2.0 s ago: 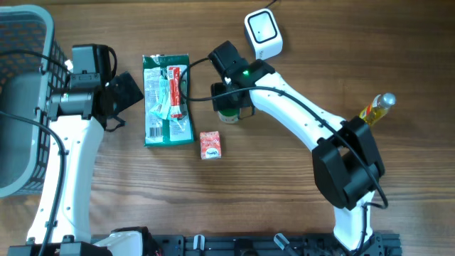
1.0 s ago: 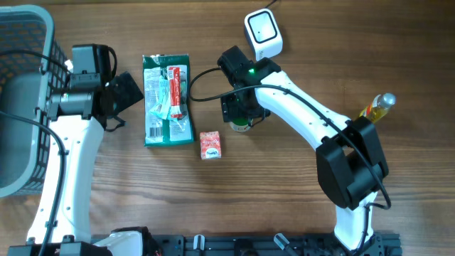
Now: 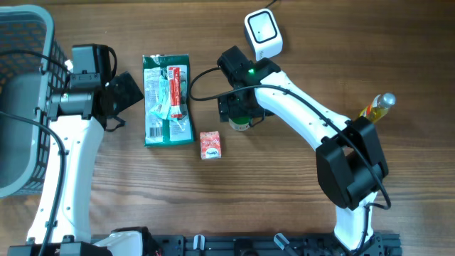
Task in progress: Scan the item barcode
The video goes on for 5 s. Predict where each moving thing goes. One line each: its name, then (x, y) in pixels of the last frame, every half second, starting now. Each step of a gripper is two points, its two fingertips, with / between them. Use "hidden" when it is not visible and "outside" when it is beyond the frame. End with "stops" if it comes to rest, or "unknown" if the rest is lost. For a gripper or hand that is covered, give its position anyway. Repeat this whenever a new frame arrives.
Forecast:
robot's right gripper: (227, 116)/(259, 112) (231, 113)/(255, 108) (229, 116)/(260, 111) (232, 117)/(252, 115) (224, 116)/(254, 104) (223, 110)/(253, 105) (225, 113)/(252, 109) (225, 113)/(251, 109) (226, 113)/(250, 109) (234, 116)/(256, 114) (232, 122)/(252, 134)

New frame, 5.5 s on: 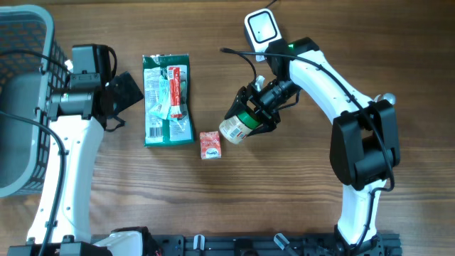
small jar with green lid: (239, 126) (238, 125) (250, 114) (264, 68) hidden hidden hidden hidden hidden (305, 78) (305, 118)
robot's right gripper: (227, 119)/(245, 134) (227, 118)/(244, 133) (238, 108)/(258, 115) (255, 36)/(279, 33) (247, 0)/outside (244, 4)/outside (247, 10)/(268, 3) (251, 3)/outside (272, 2)/outside (291, 89)/(314, 81) (290, 124)/(316, 115)

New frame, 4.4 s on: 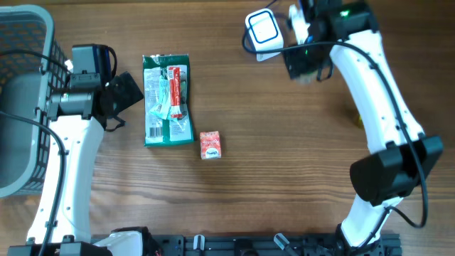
small jar with green lid: (305, 69) (304, 117) (306, 121) (314, 123) (327, 122) stops
robot's right gripper: (291, 72)/(315, 63) (292, 119)/(313, 111) (280, 103)/(312, 95) (264, 116)/(276, 115) (300, 121)/(314, 120) (253, 116)/(271, 118) (230, 132)/(246, 130) (214, 138)/(227, 136) (216, 145)/(224, 144) (214, 144)/(221, 143) (211, 144)/(217, 143)

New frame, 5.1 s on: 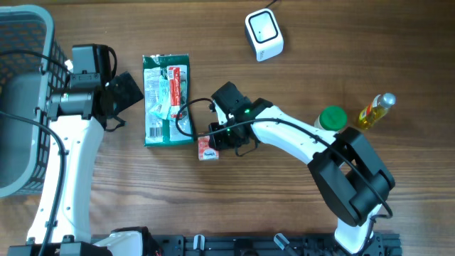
small red tissue pack: (208, 146) (208, 147) (211, 148) (219, 141) (229, 132) (239, 126) (250, 128) (252, 91) hidden hidden hidden
robot's right gripper: (210, 145)/(217, 144) (210, 144)/(216, 143) (215, 146)/(215, 146) (238, 125)/(238, 125) (242, 124)/(242, 124) (242, 124)/(242, 124) (255, 127)/(255, 127) (263, 91)/(263, 91) (259, 50)/(260, 49) (268, 26)/(268, 25) (268, 7)/(269, 7)

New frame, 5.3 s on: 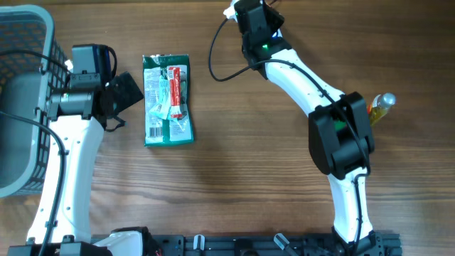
small red tissue pack: hidden hidden hidden hidden (291, 98) (293, 119) (286, 120) (282, 117) (301, 121) (305, 122) hidden
robot's right gripper: (269, 14)/(270, 13) (273, 20)/(273, 20) (272, 21)/(272, 21) (274, 22)/(274, 22) (293, 73)/(293, 73) (284, 120)/(299, 114) (262, 114)/(274, 111) (257, 105)/(267, 102) (281, 122)/(291, 120) (255, 103)/(268, 103) (187, 104)/(204, 100)

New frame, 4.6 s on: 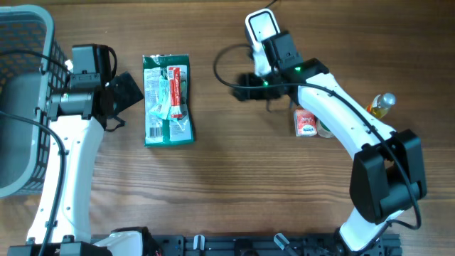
slim red stick packet: (175, 92) (175, 92) (175, 92) (175, 92) (175, 92) (175, 92) (176, 92) (181, 93) (188, 94) (211, 112) (232, 129)
robot's right gripper: (227, 90)/(249, 89) (180, 110)/(197, 104) (173, 112)/(184, 108) (172, 110)/(181, 107) (172, 109)/(180, 106) (172, 108)/(181, 105) (174, 112)/(184, 110) (175, 112)/(183, 110) (180, 111)/(181, 111) (222, 132)/(222, 132) (243, 146)/(255, 140)

